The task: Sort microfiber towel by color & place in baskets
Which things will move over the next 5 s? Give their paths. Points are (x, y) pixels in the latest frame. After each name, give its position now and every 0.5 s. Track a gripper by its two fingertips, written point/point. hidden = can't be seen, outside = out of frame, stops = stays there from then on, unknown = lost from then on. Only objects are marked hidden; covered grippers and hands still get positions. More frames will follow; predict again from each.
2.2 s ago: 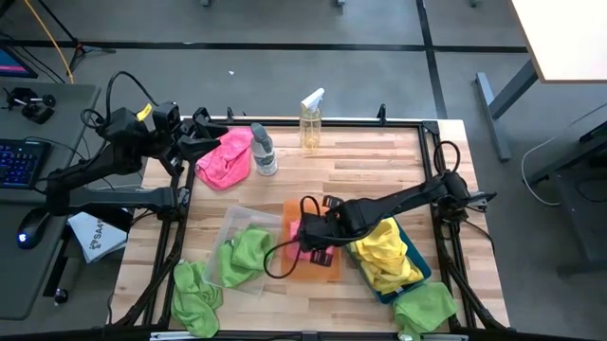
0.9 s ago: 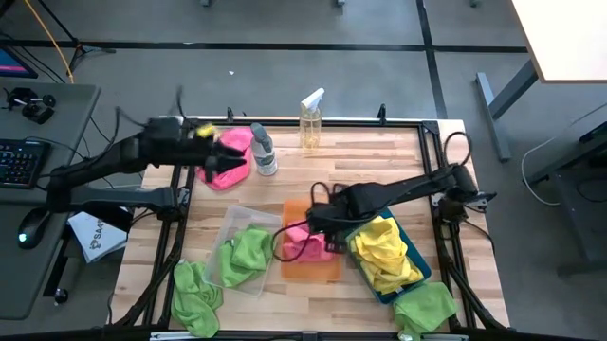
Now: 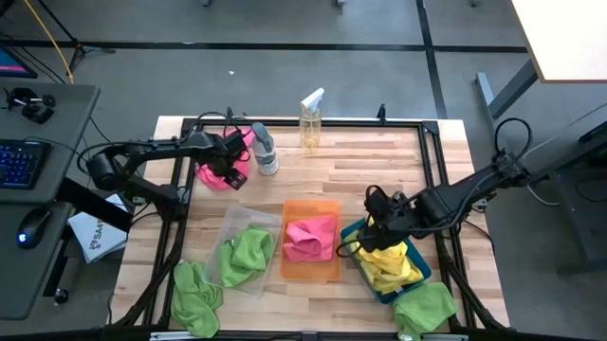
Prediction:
pink microfiber towel: (224, 158) (225, 159) (239, 185) (290, 231) (307, 229) (308, 234) stops
green microfiber towel: (195, 299) (195, 299) (195, 299) (195, 299) (195, 299) (195, 299) (195, 299) (195, 299) (195, 299) (195, 299) (201, 311)
robot's left gripper: (225, 174)/(232, 179) (229, 181)/(230, 182) (239, 189)/(239, 189) (283, 220)/(283, 220) (309, 220)/(309, 220) (304, 230)/(304, 230) (310, 246)/(311, 252) (272, 230)/(274, 245) (201, 284)/(194, 302) (193, 295)/(194, 313) (198, 308)/(198, 310)
robot's right gripper: (358, 228)/(372, 214) (355, 226)/(369, 213) (354, 222)/(368, 208) (354, 218)/(367, 203) (354, 217)/(368, 202) (353, 212)/(367, 197) (353, 212)/(367, 197) (354, 211)/(368, 196) (354, 208)/(368, 193) (353, 204)/(368, 189) (353, 203)/(368, 188)

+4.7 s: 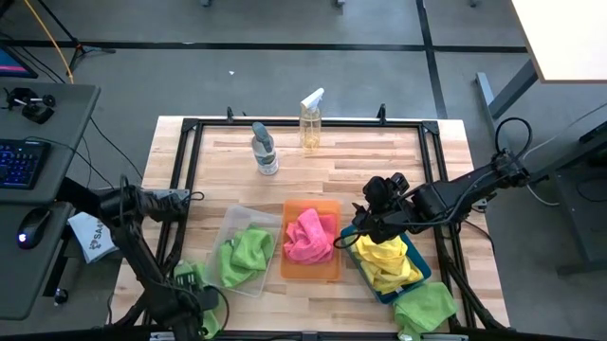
green microfiber towel: (195, 299) (204, 319) (230, 268) (240, 233) (245, 250) stops
green microfiber towel: (423, 310) (423, 310) (423, 310) (423, 310) (423, 310) (423, 310) (423, 310) (423, 310) (388, 294) (344, 274) (301, 254)
robot's left gripper: (194, 300)/(196, 316) (193, 320)/(193, 320) (237, 230)/(237, 230) (236, 238)/(236, 238) (242, 253)/(242, 253) (246, 238)/(247, 245) (258, 219)/(260, 233) (265, 214)/(267, 228) (265, 213)/(268, 226) (269, 205)/(270, 219) (274, 170)/(275, 188)
robot's right gripper: (353, 203)/(368, 188) (353, 204)/(368, 188) (353, 202)/(368, 187) (353, 200)/(368, 185) (353, 199)/(368, 185) (354, 213)/(368, 198) (382, 268)/(395, 254) (413, 310)/(431, 304) (408, 306)/(425, 298) (411, 319)/(411, 318) (324, 257)/(324, 256)

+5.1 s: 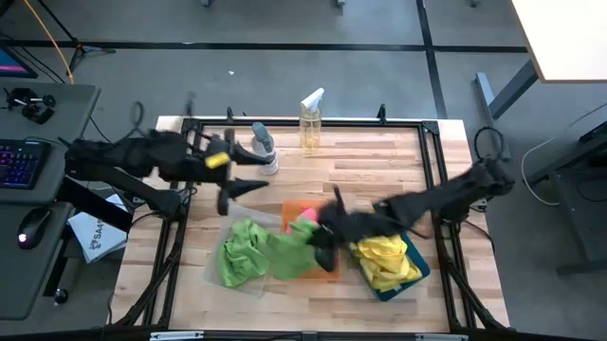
green microfiber towel: (292, 250) (241, 246) (240, 253) (242, 251) (243, 250) stops
robot's left gripper: (270, 164)/(270, 183) (235, 134)/(234, 155) (234, 134)/(232, 155) (233, 133)/(231, 154) (234, 135)/(233, 156) (259, 209)/(256, 218) (259, 245)/(259, 245) (255, 247)/(255, 247) (258, 249)/(258, 249) (260, 227)/(260, 227) (252, 198)/(252, 198)
robot's right gripper: (304, 242)/(304, 242) (249, 231)/(249, 231) (255, 240)/(255, 240) (256, 240)/(259, 231) (268, 232)/(272, 212) (318, 213)/(319, 205) (365, 215)/(365, 214) (362, 221)/(362, 221) (361, 221)/(361, 221) (360, 221)/(360, 221) (352, 218)/(352, 218)

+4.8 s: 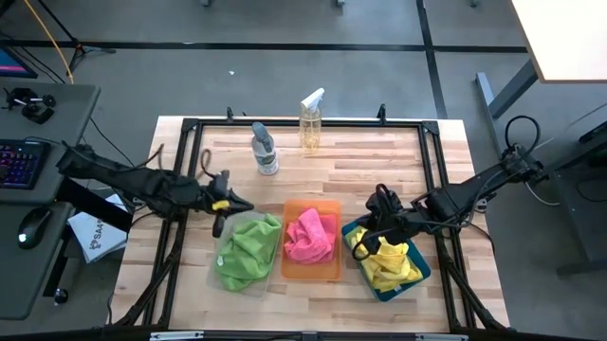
robot's left gripper: (254, 209)/(254, 209) (247, 195)/(247, 195) (246, 193)/(246, 193) (246, 194)/(246, 194) (246, 194)/(246, 194) (246, 194)/(246, 194) (246, 194)/(246, 194) (239, 196)/(239, 196) stops
robot's right gripper: (356, 221)/(356, 221) (346, 212)/(346, 212) (358, 212)/(358, 212) (368, 193)/(368, 193) (378, 196)/(378, 196) (376, 205)/(376, 205) (377, 203)/(377, 203) (383, 199)/(383, 199) stops

